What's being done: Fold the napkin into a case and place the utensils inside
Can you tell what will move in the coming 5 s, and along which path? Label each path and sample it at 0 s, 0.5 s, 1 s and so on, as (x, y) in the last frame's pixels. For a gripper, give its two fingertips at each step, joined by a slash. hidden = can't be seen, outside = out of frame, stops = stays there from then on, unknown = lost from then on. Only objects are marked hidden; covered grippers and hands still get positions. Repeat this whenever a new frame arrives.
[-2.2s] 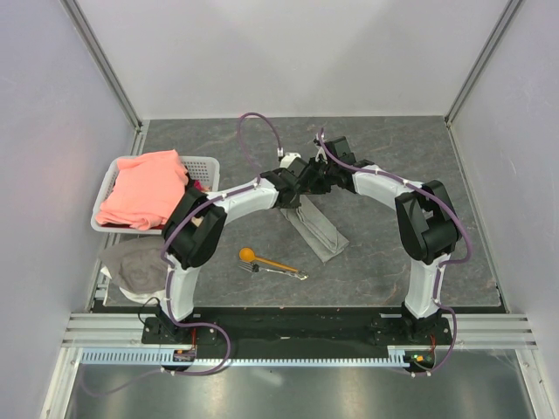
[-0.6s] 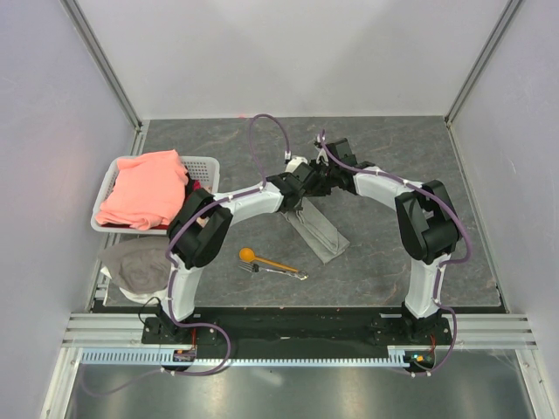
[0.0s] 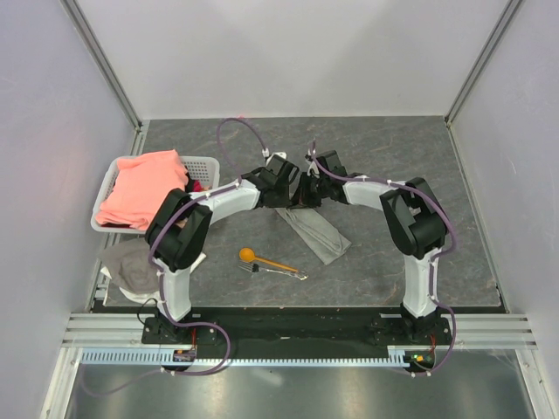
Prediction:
robot's right gripper: (289, 207)/(289, 207) (285, 207)/(285, 207) (286, 206)/(288, 207) (290, 207)/(296, 209) (293, 208)/(300, 210) (300, 207)/(300, 207) (287, 215)/(287, 215) (300, 208)/(303, 209) (308, 216)/(309, 216) (302, 218)/(302, 218) (294, 218)/(294, 218)

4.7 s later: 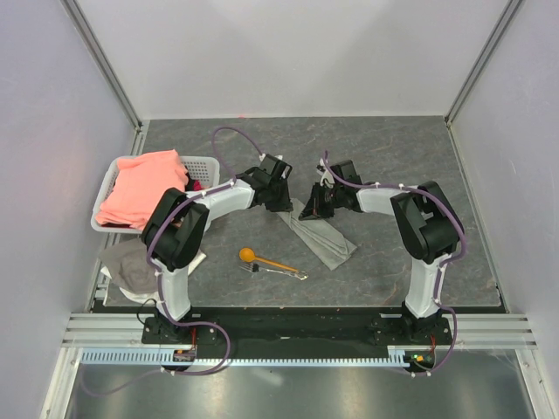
grey cloth napkin: (320, 236) (311, 241) (306, 244) (307, 244) (313, 236) (321, 228) (321, 228) (321, 228) (321, 228) (317, 228) (315, 228)
robot's left gripper: (290, 209)/(292, 209) (293, 208)/(293, 208) (284, 212)/(291, 210) (289, 248)/(289, 248) (308, 236)/(308, 236) (307, 241)/(307, 241) (313, 232)/(313, 232) (314, 234)/(314, 234) (314, 237)/(314, 237) stops
robot's right gripper: (300, 218)/(300, 218) (292, 218)/(292, 218) (296, 220)/(298, 220) (317, 222)/(327, 222) (329, 236)/(341, 235) (321, 232)/(333, 227) (322, 240)/(334, 233) (324, 240)/(332, 235) (329, 236)/(329, 236) (319, 233)/(319, 233) (317, 243)/(317, 243)

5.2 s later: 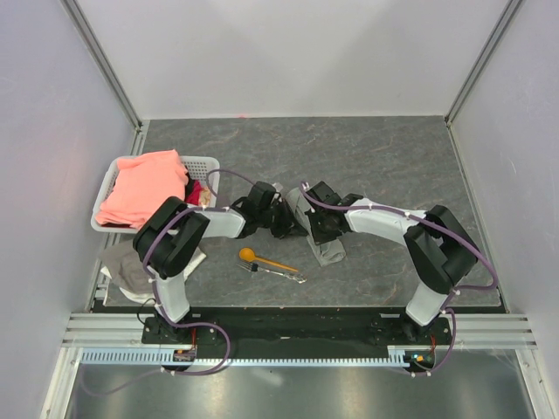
grey cloth napkin: (315, 228) (316, 228) (315, 229) (312, 230) (311, 231) (312, 231) (309, 229) (308, 229) (307, 231) stops
robot's left gripper: (306, 233)/(307, 233) (316, 216)/(316, 216) (307, 227)/(307, 227) (306, 228)/(306, 228) (306, 229)/(306, 229) (305, 228)/(305, 228) (284, 198)/(285, 197) (258, 220)/(260, 219) (256, 227)/(258, 226) stops
robot's right gripper: (318, 243)/(318, 243) (317, 242)/(317, 242) (316, 239)/(323, 238) (308, 241)/(308, 241) (314, 245)/(315, 245) (322, 254)/(322, 254) (313, 229)/(321, 228) (296, 230)/(308, 225) (291, 239)/(303, 232) (292, 237)/(301, 232) (290, 235)/(304, 226)

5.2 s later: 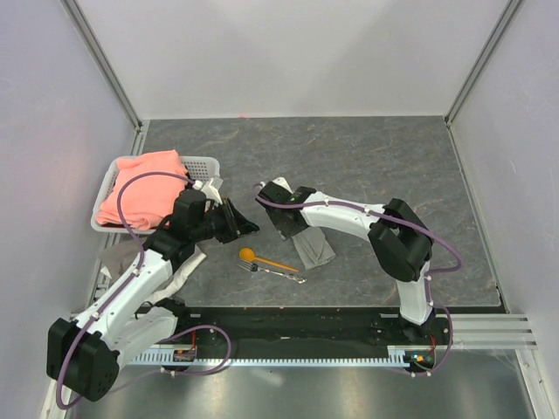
grey cloth napkin: (305, 233) (303, 234) (295, 231) (277, 225) (292, 227) (287, 226) (275, 223) (279, 227) (284, 230) (293, 230) (294, 228)
robot's left gripper: (256, 229)/(258, 228) (257, 229)/(259, 228) (257, 229)/(259, 228) (256, 230)/(258, 228) (261, 222)/(262, 221) (262, 215)/(264, 214) (259, 213)/(261, 212) (258, 210)/(258, 210) (269, 202)/(269, 202) (289, 201)/(289, 201) (287, 195)/(287, 195)
robot's right gripper: (290, 234)/(305, 225) (292, 237)/(301, 231) (292, 228)/(292, 228) (274, 226)/(274, 226) (294, 228)/(294, 228) (286, 221)/(286, 221) (272, 217)/(272, 217) (277, 222)/(278, 222) (284, 226)/(286, 228) (297, 221)/(305, 224) (296, 230)/(306, 230)

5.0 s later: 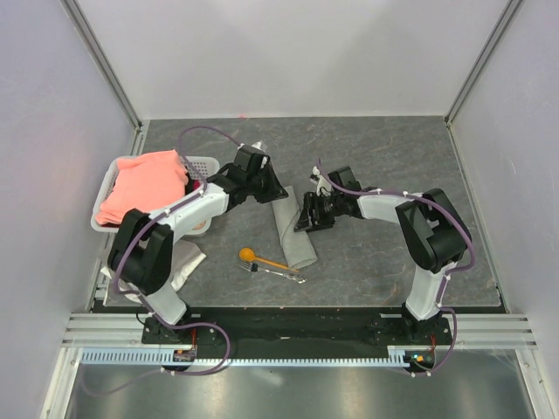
grey cloth napkin: (293, 229) (300, 215) (301, 217) (302, 219) (301, 219) (304, 222) stops
orange spoon: (265, 260) (265, 260) (265, 260) (265, 260) (265, 260) (265, 260) (265, 260) (265, 260) (264, 260) (267, 251) (283, 225)
robot's left gripper: (287, 195)/(287, 195) (289, 200)/(289, 200) (291, 191)/(291, 191) (291, 195)/(291, 195) (291, 188)/(291, 188) (293, 193)/(293, 193) (282, 184)/(285, 183) (243, 234)/(248, 232) (229, 245)/(233, 243) (229, 246)/(234, 244) (256, 253)/(266, 249)
robot's right gripper: (296, 230)/(306, 230) (305, 209)/(311, 209) (305, 224)/(317, 221) (316, 240)/(326, 237) (304, 239)/(310, 238) (306, 247)/(312, 246) (305, 251)/(315, 248) (269, 256)/(279, 247) (262, 268)/(270, 259) (264, 260)/(264, 260) (285, 227)/(285, 227)

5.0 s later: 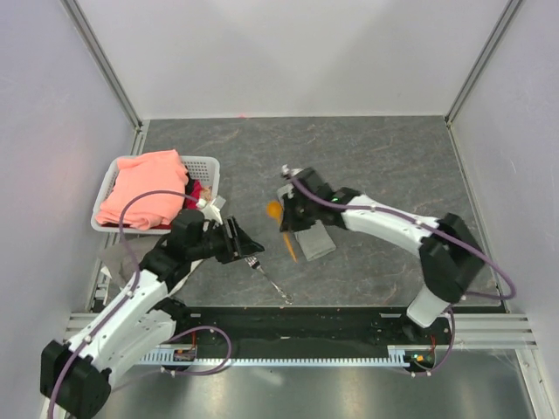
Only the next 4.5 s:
orange spoon: (281, 227) (297, 206) (299, 218) (291, 239) (286, 251) (286, 256) (285, 258) (301, 247) (311, 225) (311, 217)
robot's left gripper: (253, 252)/(263, 248) (295, 247)/(303, 245) (304, 247)/(304, 247) (287, 273)/(287, 273) (280, 286)/(280, 286) (278, 289)/(278, 289) (279, 289)/(279, 289) (272, 269)/(280, 270) (275, 235)/(284, 232) (296, 213)/(303, 208)
robot's right gripper: (282, 230)/(282, 230) (297, 212)/(297, 212) (301, 220)/(304, 221) (315, 217)/(333, 208) (306, 230)/(314, 225) (300, 229)/(307, 225) (300, 237)/(303, 236) (315, 245)/(315, 245) (336, 233)/(336, 233) (332, 223)/(332, 223)

